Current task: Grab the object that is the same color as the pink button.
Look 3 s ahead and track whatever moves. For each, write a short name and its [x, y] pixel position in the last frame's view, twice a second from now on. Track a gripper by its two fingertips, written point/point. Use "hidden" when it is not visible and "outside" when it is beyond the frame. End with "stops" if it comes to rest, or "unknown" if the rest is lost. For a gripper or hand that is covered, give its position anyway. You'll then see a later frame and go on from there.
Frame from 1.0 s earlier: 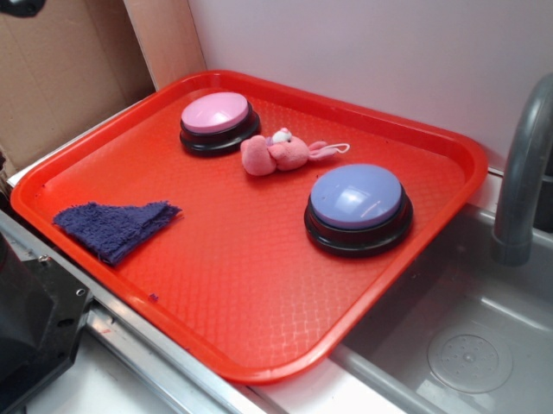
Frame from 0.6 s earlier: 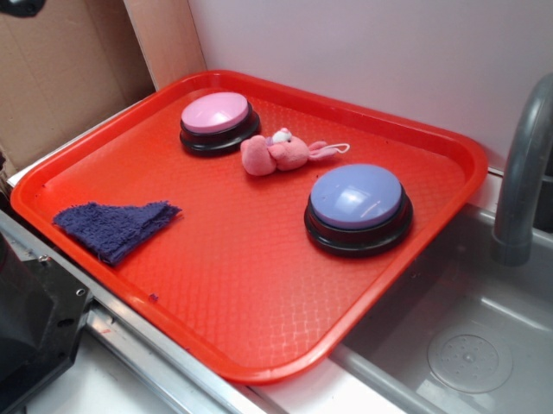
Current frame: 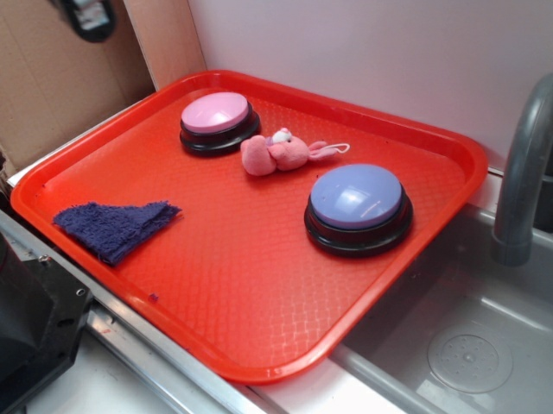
pink plush bunny: [283, 153] [283, 153] [283, 153] [283, 153] [274, 142] [251, 114] [229, 86]
robot's right gripper: [93, 17]/[117, 38] [219, 41]/[225, 74] [261, 85]/[268, 124] [275, 128]/[281, 168] [281, 152]/[284, 186] [275, 157]/[276, 179] [230, 98]/[236, 114]

